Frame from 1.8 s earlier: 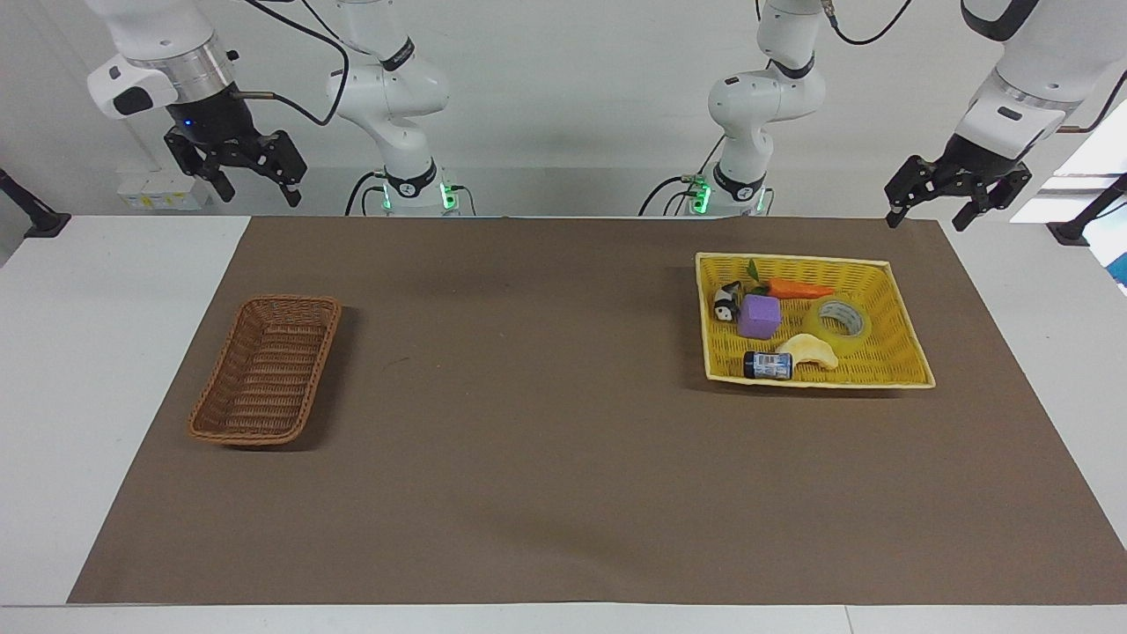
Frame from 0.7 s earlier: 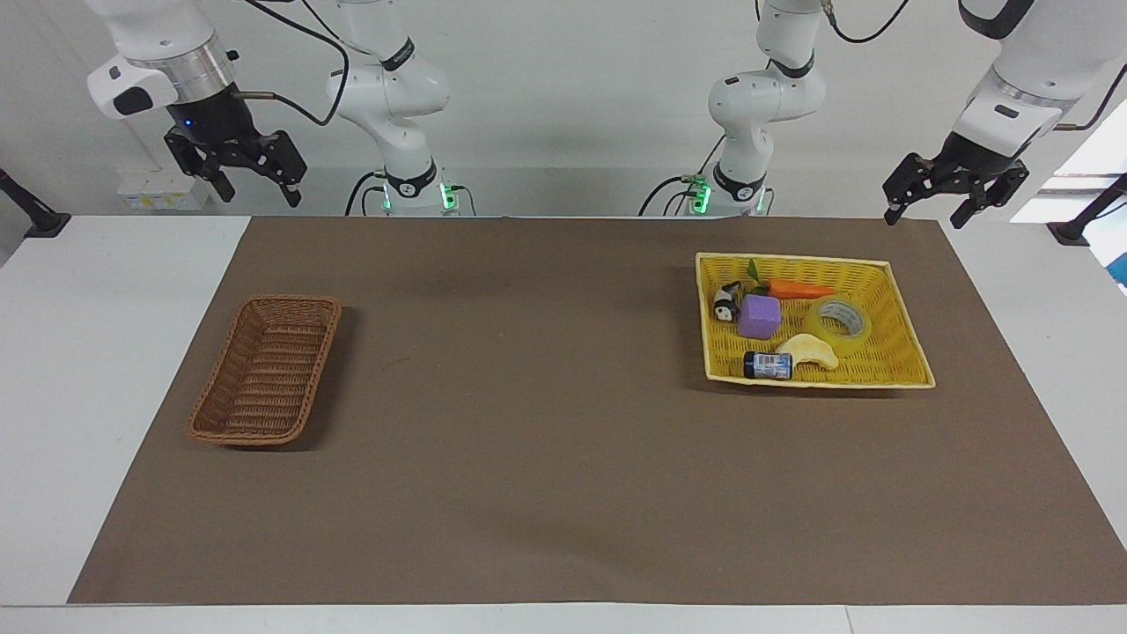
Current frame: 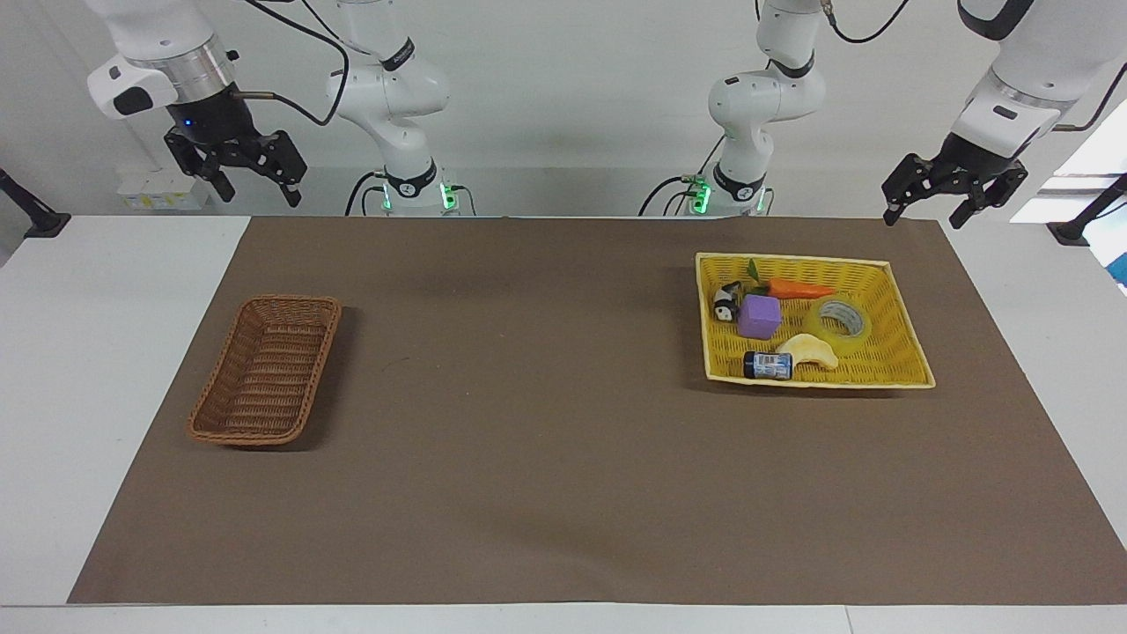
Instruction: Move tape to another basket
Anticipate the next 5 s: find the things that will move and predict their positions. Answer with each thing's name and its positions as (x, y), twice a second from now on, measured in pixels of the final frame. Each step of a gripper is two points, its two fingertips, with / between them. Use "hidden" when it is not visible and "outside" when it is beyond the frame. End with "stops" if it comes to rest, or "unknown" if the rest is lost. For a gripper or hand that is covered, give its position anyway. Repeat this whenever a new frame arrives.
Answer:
yellow tape roll: (838, 324) (838, 324) (838, 324) (838, 324) (838, 324) (838, 324) (838, 324) (838, 324) (838, 325) (850, 317) (861, 308)
robot's left gripper: (893, 220)/(954, 222) (893, 220)/(954, 222) (893, 220)/(954, 222) (893, 221)/(953, 221) (884, 251)/(936, 244) (876, 295)/(922, 286) (865, 326)/(906, 315) (860, 329)/(883, 320) (846, 326)/(855, 323) (867, 313)/(876, 310) (882, 302)/(892, 300)
robot's right gripper: (232, 197)/(294, 201) (233, 197)/(295, 201) (233, 197)/(295, 201) (240, 197)/(302, 201) (255, 198)/(319, 200) (255, 198)/(319, 200) (256, 199)/(320, 201) (260, 199)/(323, 200) (261, 198)/(325, 199) (267, 199)/(331, 199) (334, 207)/(397, 195)

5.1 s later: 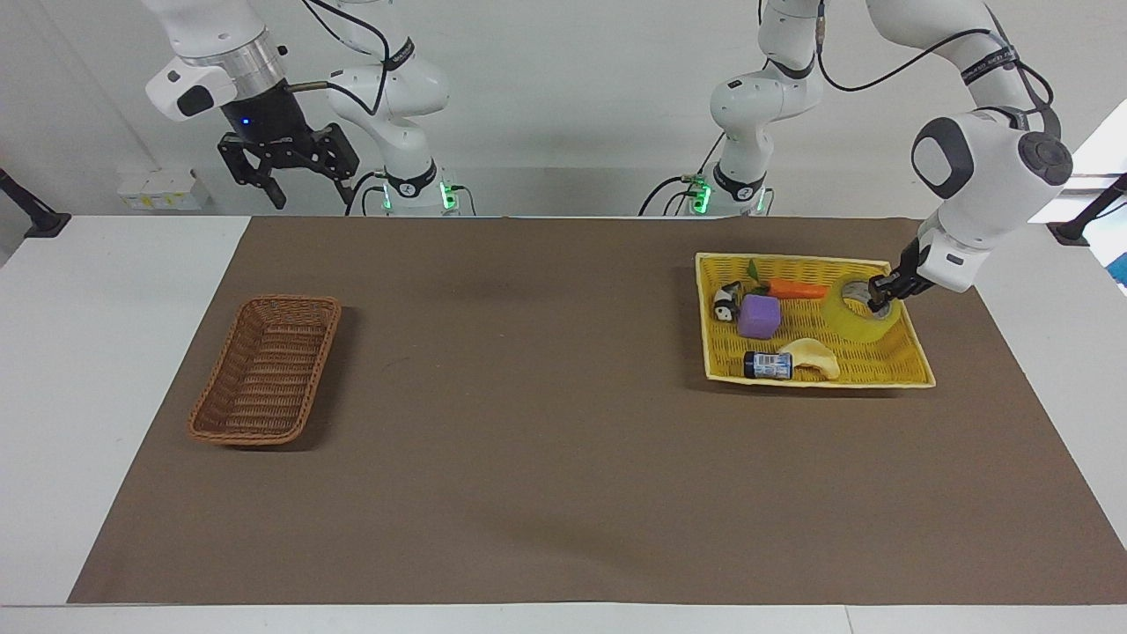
yellow tape roll: (861, 308) (830, 294) (727, 274) (673, 256) (646, 248) (624, 248) (601, 252) (575, 253) (423, 299) (293, 343) (266, 361)
robot's left gripper: (879, 299)/(889, 297) (802, 295)/(813, 294) (729, 279)/(739, 282) (676, 265)/(685, 270) (656, 259)/(665, 265) (647, 248)/(667, 260) (652, 238)/(691, 257) (735, 271)/(783, 276) (821, 258)/(879, 259) (845, 232)/(905, 235) (845, 233)/(906, 236)
robot's right gripper: (360, 210)/(420, 194) (467, 217)/(524, 197) (550, 239)/(601, 213) (600, 247)/(647, 219) (606, 249)/(646, 226) (622, 244)/(633, 238) (614, 245)/(614, 245) (526, 244)/(526, 244) (377, 308)/(377, 308) (296, 347)/(296, 347) (270, 360)/(270, 360)

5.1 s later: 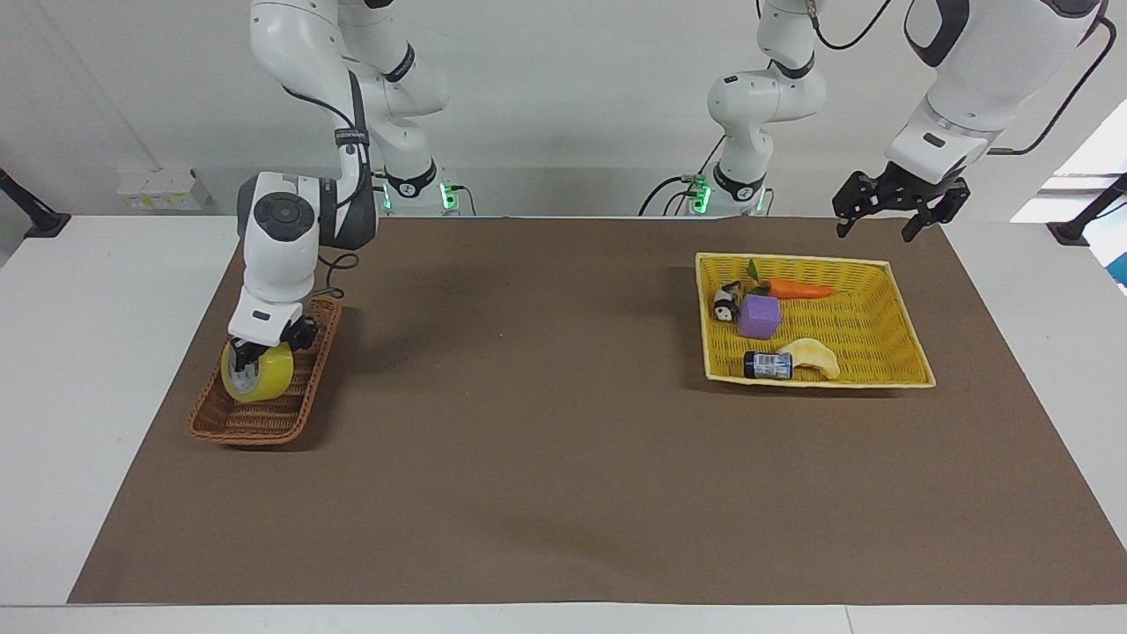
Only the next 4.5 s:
robot's right gripper: (273, 364)/(273, 364) (272, 369)/(278, 366) (255, 357)/(301, 340) (274, 327)/(327, 313) (312, 306)/(366, 307) (247, 231)/(307, 237) (234, 200)/(291, 208) (242, 186)/(301, 192) stops

